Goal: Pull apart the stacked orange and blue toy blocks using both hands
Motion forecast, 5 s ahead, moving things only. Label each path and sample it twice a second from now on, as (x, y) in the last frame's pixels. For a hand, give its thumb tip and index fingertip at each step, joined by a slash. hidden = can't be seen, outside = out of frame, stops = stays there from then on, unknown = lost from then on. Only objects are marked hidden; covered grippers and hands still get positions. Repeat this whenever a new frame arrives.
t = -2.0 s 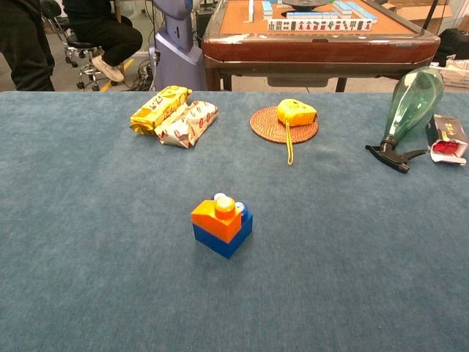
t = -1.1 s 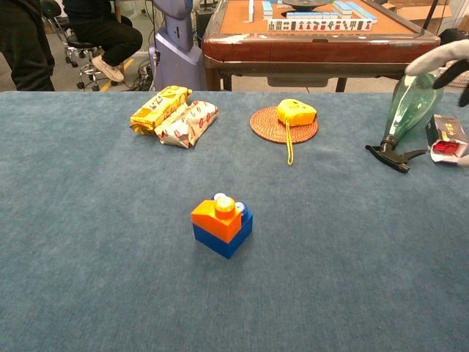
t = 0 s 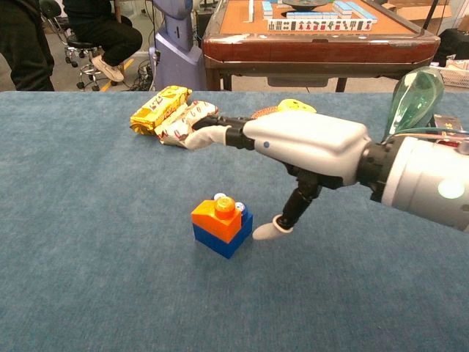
orange sloped toy block: (217, 219) (217, 219) (218, 218) (229, 213) (241, 208) (245, 208) (245, 208) (245, 208) (245, 208) (248, 209) (247, 199)
blue square toy block: (223, 228) (223, 228) (224, 228) (230, 223) (238, 220) (240, 219) (240, 219) (240, 219) (240, 219) (242, 218) (241, 207)
right robot hand: (254, 236)/(186, 145) (215, 237)/(155, 154) (216, 236)/(160, 159) (232, 230)/(179, 157) (257, 216)/(203, 146) (277, 201)/(227, 138) (288, 199)/(268, 169) (276, 208)/(256, 180) (267, 216)/(250, 187) (267, 219)/(254, 189) (265, 210)/(256, 179)

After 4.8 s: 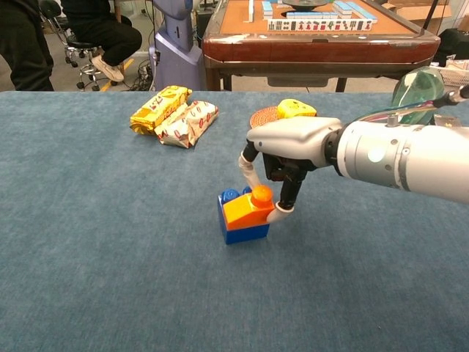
orange sloped toy block: (249, 210) (243, 183) (234, 120) (230, 76) (221, 76) (210, 79) (201, 83) (199, 85) (200, 76) (223, 69) (270, 129)
blue square toy block: (243, 217) (237, 193) (225, 134) (216, 95) (209, 96) (200, 99) (194, 107) (191, 109) (187, 115) (179, 137) (187, 180)
left robot hand: outside outside (0, 205)/(37, 109) (109, 174)/(136, 92) (174, 123)/(172, 76) (185, 118)/(174, 82) (187, 124)/(171, 89) (185, 125)/(167, 90) (182, 131)/(164, 91) (176, 152)/(162, 107) (183, 193)/(179, 148)
right robot hand: (267, 220)/(258, 190) (262, 196)/(253, 163) (254, 136)/(247, 99) (251, 94)/(244, 53) (242, 95)/(234, 53) (231, 98)/(225, 56) (222, 100)/(217, 58) (221, 103)/(217, 60) (222, 94)/(218, 50) (244, 88)/(241, 43) (292, 124)/(278, 86)

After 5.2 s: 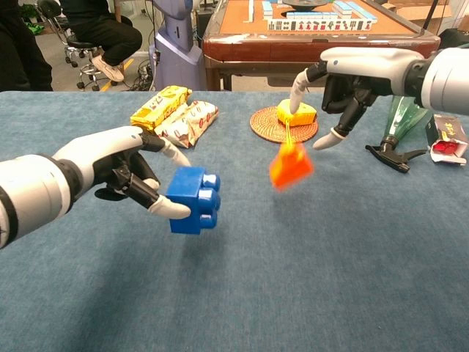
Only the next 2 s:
orange sloped toy block: (291, 166) (300, 189) (302, 194) stops
blue square toy block: (193, 200) (201, 252) (197, 264) stops
left robot hand: (189, 212)/(190, 167) (170, 164)/(168, 91) (89, 148)/(111, 65) (23, 160)/(60, 72) outside
right robot hand: (314, 147)/(293, 111) (355, 131)/(318, 60) (405, 127)/(358, 48) outside outside

